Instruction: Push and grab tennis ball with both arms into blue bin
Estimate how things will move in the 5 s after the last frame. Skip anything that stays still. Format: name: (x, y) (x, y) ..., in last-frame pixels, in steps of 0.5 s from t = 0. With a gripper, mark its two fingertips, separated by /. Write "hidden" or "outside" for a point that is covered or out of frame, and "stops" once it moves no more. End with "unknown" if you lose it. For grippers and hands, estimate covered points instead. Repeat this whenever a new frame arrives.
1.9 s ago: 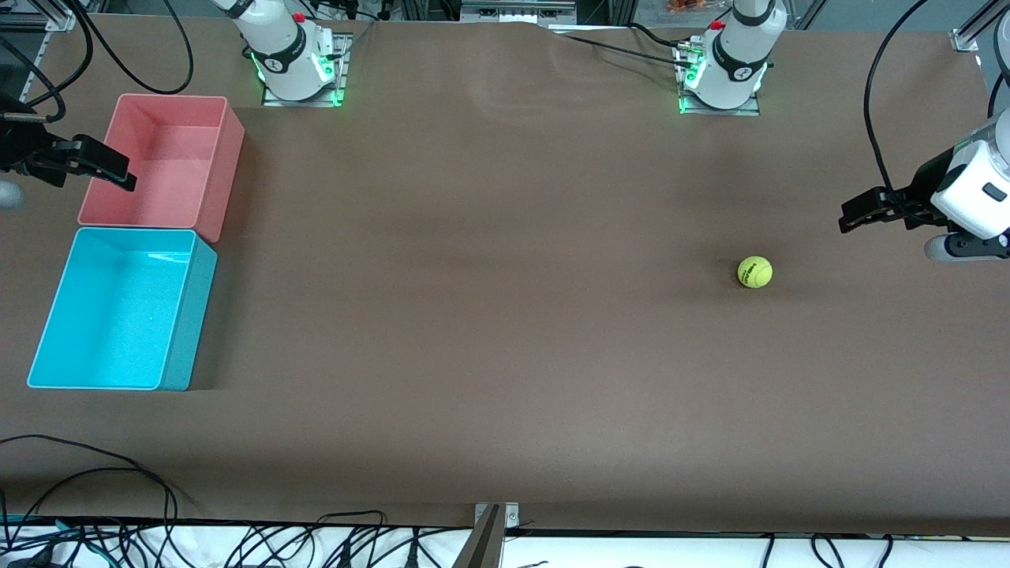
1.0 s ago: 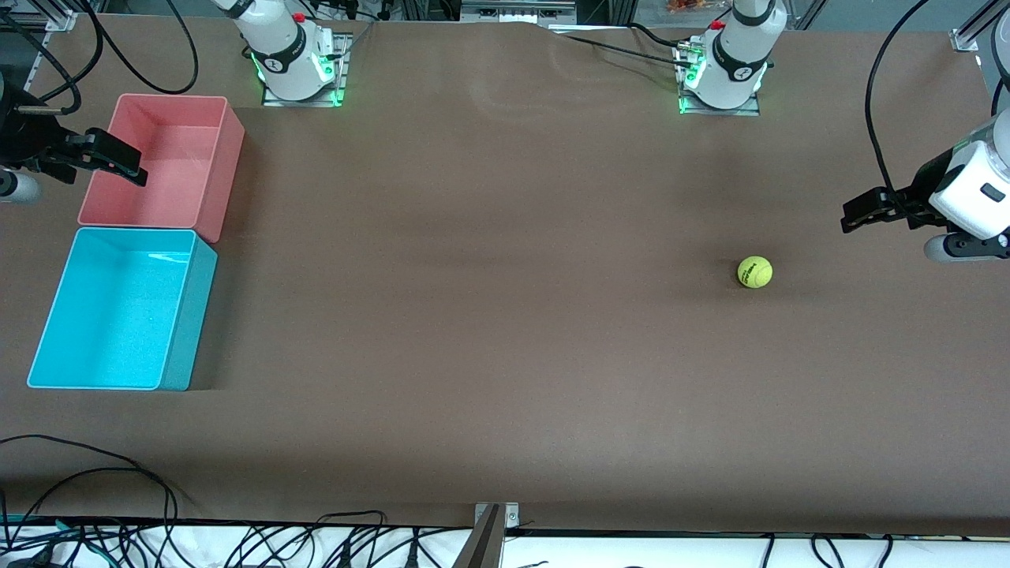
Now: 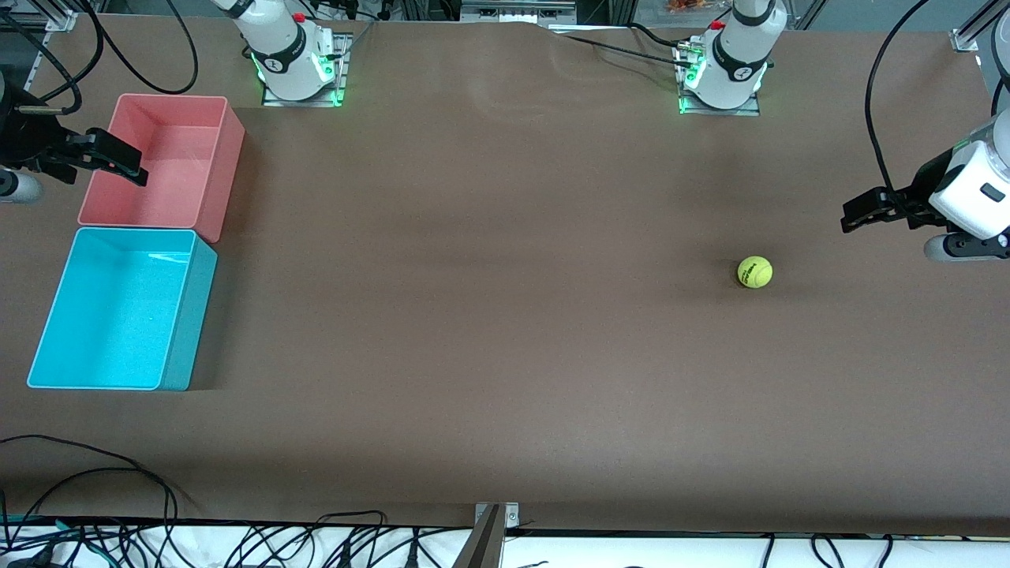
robot's left gripper: (846, 225)/(907, 222) (846, 226)/(907, 223) (838, 231)/(898, 228) (838, 231)/(898, 228) (838, 231)/(898, 228) (838, 231)/(898, 228) (849, 233)/(877, 231) (868, 232)/(868, 232) (846, 250)/(846, 249) (830, 282)/(830, 282) (808, 278)/(808, 278)

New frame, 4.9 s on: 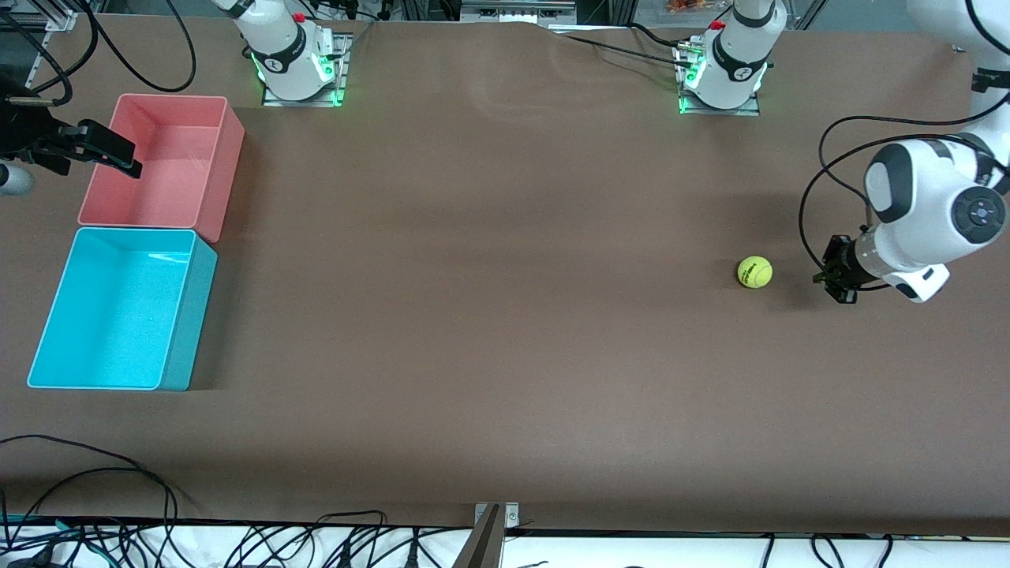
yellow tennis ball: (754, 271) (754, 271) (754, 271) (748, 271) (705, 271) (564, 273) (438, 273) (327, 275) (240, 275) (239, 271) (248, 266)
robot's left gripper: (816, 281)/(816, 281) (787, 270)/(787, 269) (782, 273)/(782, 272) (823, 266)/(823, 266) (734, 272)/(734, 271) (741, 271)/(741, 271) (804, 281)/(804, 280) (847, 285)/(847, 285) (875, 263)/(875, 263) (885, 244)/(886, 244) (870, 248)/(902, 239)
robot's right gripper: (70, 169)/(136, 171) (71, 169)/(136, 171) (72, 169)/(137, 171) (73, 169)/(138, 171) (74, 169)/(139, 170) (74, 169)/(140, 170) (75, 169)/(140, 171) (79, 170)/(144, 172) (88, 179)/(152, 180) (98, 189)/(161, 189) (142, 237)/(198, 237)

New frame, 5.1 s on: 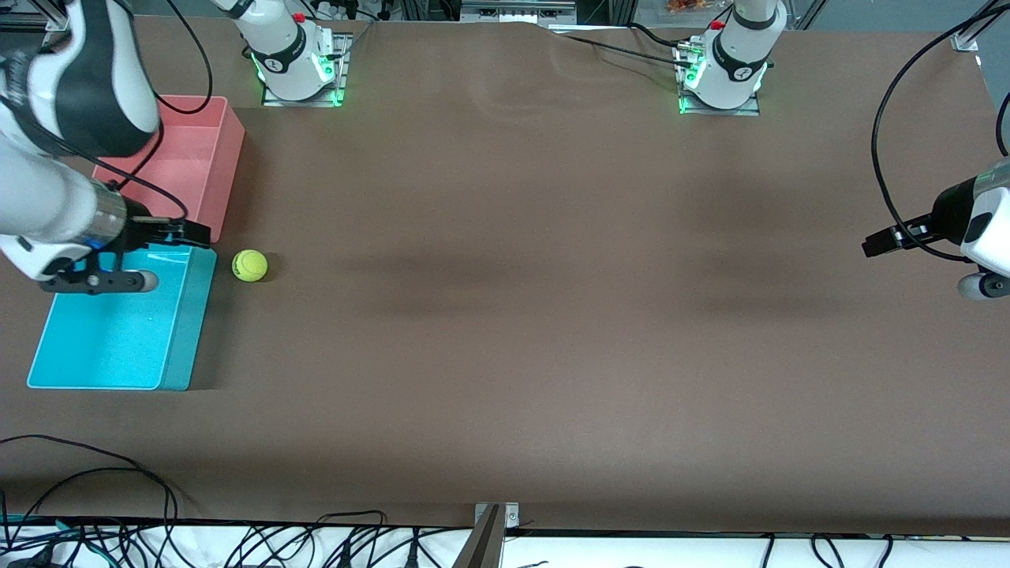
yellow tennis ball: (249, 265) (249, 265) (249, 265) (249, 265) (249, 265) (249, 265) (249, 265) (237, 265) (207, 261) (155, 254) (155, 263)
robot's left gripper: (867, 249)/(909, 237) (869, 250)/(928, 235) (861, 255)/(921, 243) (870, 255)/(932, 244) (848, 242)/(914, 233) (848, 221)/(911, 215) (847, 221)/(909, 215) (857, 214)/(921, 213) stops
robot's right gripper: (150, 243)/(206, 243) (188, 247)/(237, 246) (202, 251)/(247, 248) (204, 257)/(247, 253) (215, 263)/(258, 259) (222, 267)/(263, 263) (229, 268)/(269, 264) (232, 270)/(260, 267) (194, 263)/(226, 261) (142, 255)/(175, 249) (141, 266)/(171, 260)

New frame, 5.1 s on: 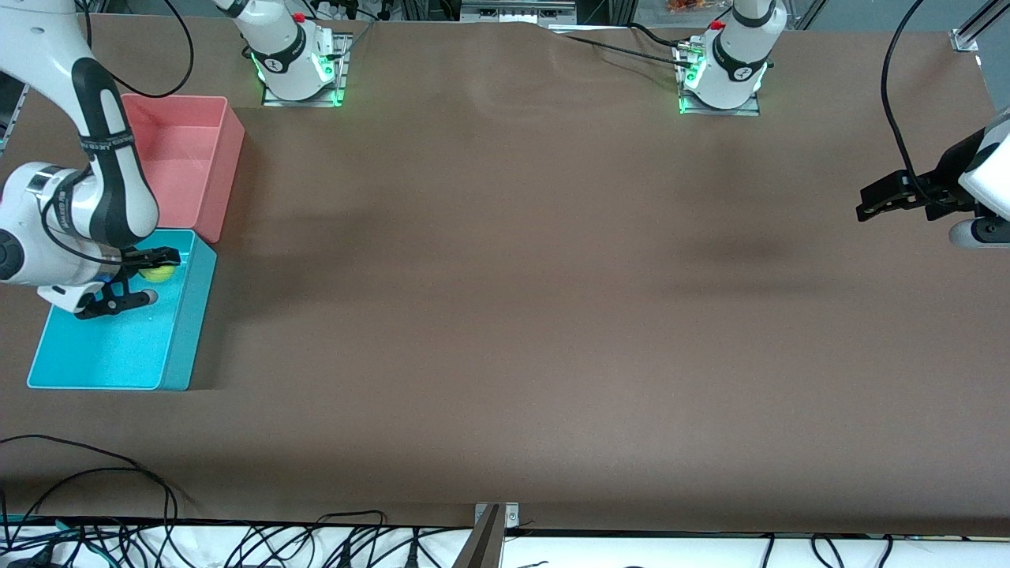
robot's right gripper: (147, 268)/(176, 261) (164, 272)/(191, 265) (151, 269)/(184, 260) (144, 272)/(183, 261) (78, 264)/(125, 249) (41, 253)/(99, 240) (65, 256)/(124, 239) (61, 242)/(124, 230) (84, 196)/(144, 192) stops

